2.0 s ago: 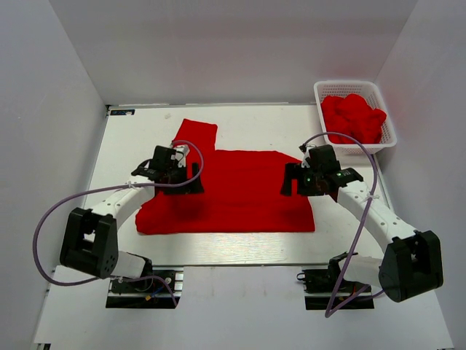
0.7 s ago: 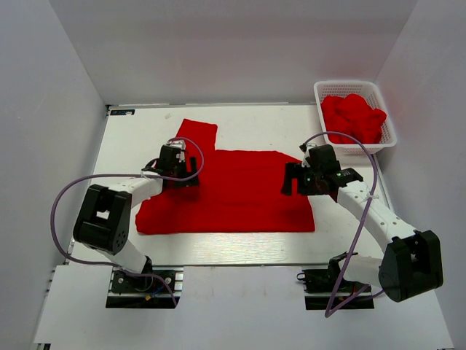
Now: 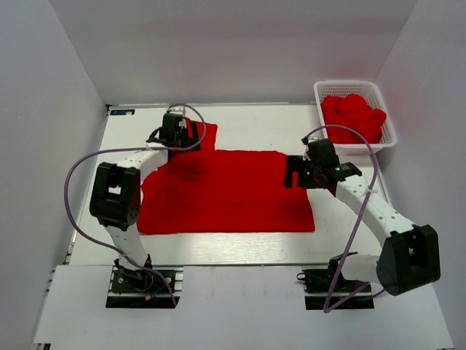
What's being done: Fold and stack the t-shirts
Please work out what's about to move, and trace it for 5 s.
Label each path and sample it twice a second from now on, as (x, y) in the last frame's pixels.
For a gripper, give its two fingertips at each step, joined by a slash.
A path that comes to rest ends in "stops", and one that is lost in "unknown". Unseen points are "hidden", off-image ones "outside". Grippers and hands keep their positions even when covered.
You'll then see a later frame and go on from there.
robot's left gripper: (177, 147)/(197, 145) (173, 116)/(193, 113) (174, 115)/(193, 114) (178, 117)/(193, 118) (184, 122)/(189, 123) (187, 125)/(187, 125) (186, 129)/(186, 129) stops
robot's right gripper: (284, 183)/(306, 183) (284, 162)/(306, 164) (280, 164)/(301, 166) (277, 164)/(297, 167) (277, 163)/(297, 165) (280, 154)/(301, 159) (284, 151)/(303, 158) (285, 157)/(304, 163) (285, 157)/(304, 163) (286, 154)/(306, 157) (281, 153)/(300, 147)

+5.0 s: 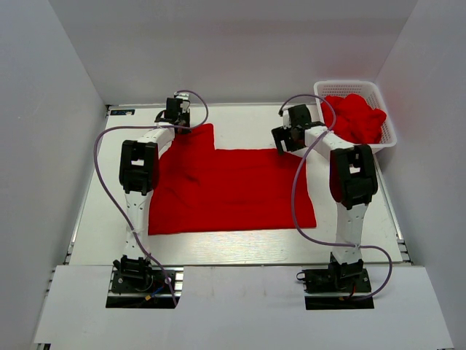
red t-shirt: (224, 185) (224, 185) (224, 185) (224, 185) (225, 189) (227, 195) (228, 199) stops
robot's left gripper: (186, 129)/(186, 129) (186, 129)/(186, 129) (185, 130)/(185, 130) (186, 129)/(186, 129) (178, 137)/(178, 137) (167, 157)/(167, 157) (160, 182)/(160, 182) (166, 205)/(166, 205) (168, 214)/(168, 214) (152, 213)/(175, 202) (163, 194)/(183, 186)
robot's right gripper: (281, 153)/(300, 146) (285, 152)/(297, 148) (288, 153)/(288, 153) (289, 149)/(289, 149) (291, 157)/(291, 157) (290, 161)/(290, 161) (291, 162)/(291, 162) (292, 168)/(292, 168) (293, 175)/(293, 175) (288, 190)/(308, 186) (273, 173)/(292, 169)

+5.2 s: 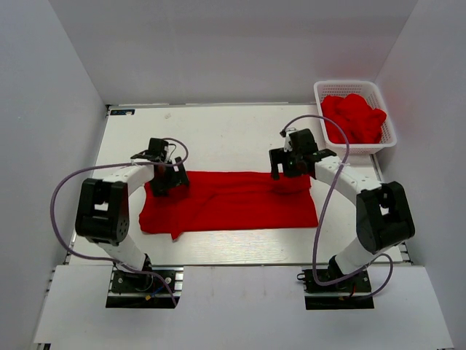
red t-shirt: (228, 201) (228, 201) (227, 202) (224, 203) (221, 203) (222, 200) (227, 180) (226, 175) stops
robot's left gripper: (168, 194)/(188, 186) (168, 191)/(188, 183) (164, 192)/(184, 183) (158, 192)/(178, 182) (159, 172)/(178, 163) (167, 192)/(186, 183) (196, 129)/(211, 122) (238, 118)/(250, 113) (229, 115)/(243, 110) (178, 129)/(200, 122) (166, 231)/(188, 222)
robot's right gripper: (272, 176)/(293, 172) (282, 190)/(303, 186) (301, 195)/(323, 196) (317, 201)/(340, 207) (287, 185)/(308, 187) (266, 191)/(283, 191) (254, 212)/(269, 205) (215, 234)/(221, 220) (216, 224)/(224, 209) (234, 208)/(252, 198) (240, 230)/(261, 228)

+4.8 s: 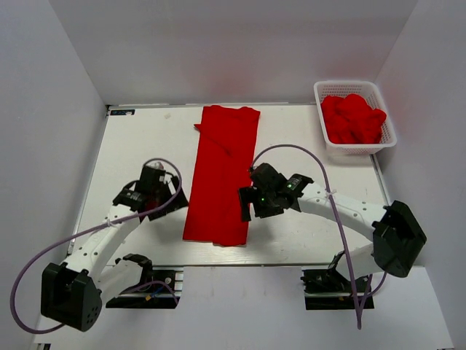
red t-shirt: (224, 176) (224, 176) (223, 176) (221, 178) (221, 169) (222, 160) (222, 154) stops
robot's left gripper: (166, 212)/(188, 204) (168, 241)/(190, 232) (182, 233)/(195, 228) (188, 237)/(188, 237) (195, 214)/(195, 214) (197, 181)/(197, 181) (200, 163)/(200, 163) (200, 159)/(200, 159) (190, 147)/(207, 136) (179, 139)/(196, 129) (179, 169)/(198, 163)
robot's right gripper: (242, 220)/(263, 215) (235, 236)/(256, 236) (232, 240)/(248, 240) (241, 238)/(241, 238) (240, 226)/(240, 226) (239, 191)/(239, 191) (244, 168)/(244, 168) (245, 166)/(245, 166) (234, 140)/(248, 149) (248, 134)/(265, 142) (250, 175)/(268, 177)

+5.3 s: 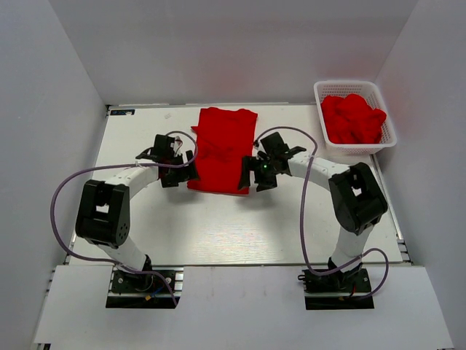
red t-shirt: (222, 152) (222, 152) (221, 156) (224, 170) (224, 166) (224, 159) (224, 159) (221, 157) (219, 157) (217, 154) (216, 152)
robot's left gripper: (179, 184)/(199, 179) (186, 185)/(198, 182) (196, 185)/(196, 185) (197, 206)/(197, 206) (197, 169)/(197, 169) (196, 142)/(196, 142) (201, 139)/(201, 139) (198, 139)/(198, 139) (196, 139)/(196, 139) (191, 136)/(191, 136) (189, 140)/(191, 138)
robot's right gripper: (239, 188)/(256, 190) (234, 189)/(249, 191) (243, 194)/(243, 194) (256, 206)/(256, 206) (254, 176)/(254, 176) (255, 147)/(255, 147) (255, 144)/(255, 144) (251, 144)/(251, 144) (247, 142)/(247, 142) (245, 136)/(245, 136) (239, 135)/(241, 136)

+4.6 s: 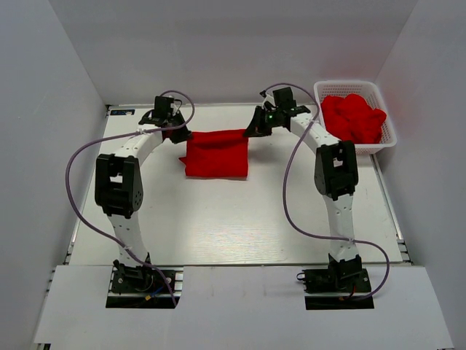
red t-shirt: (216, 154) (216, 152) (216, 151) (216, 151) (216, 151) (207, 148) (184, 139) (157, 129) (142, 125) (133, 123) (132, 123)
robot's left gripper: (191, 137)/(191, 137) (184, 139)/(195, 132) (173, 122)/(188, 111) (180, 148)/(198, 144) (183, 150)/(196, 150) (192, 149)/(192, 149) (162, 123)/(162, 123) (128, 116)/(128, 116) (118, 116)/(118, 116) (100, 112)/(119, 112) (116, 116)/(138, 114)
robot's right gripper: (244, 135)/(244, 135) (235, 128)/(240, 131) (235, 106)/(248, 112) (248, 135)/(264, 137) (264, 150)/(282, 150) (286, 150)/(308, 151) (291, 153)/(314, 154) (283, 137)/(305, 139) (278, 126)/(300, 128) (277, 126)/(299, 127) (281, 131)/(304, 133)

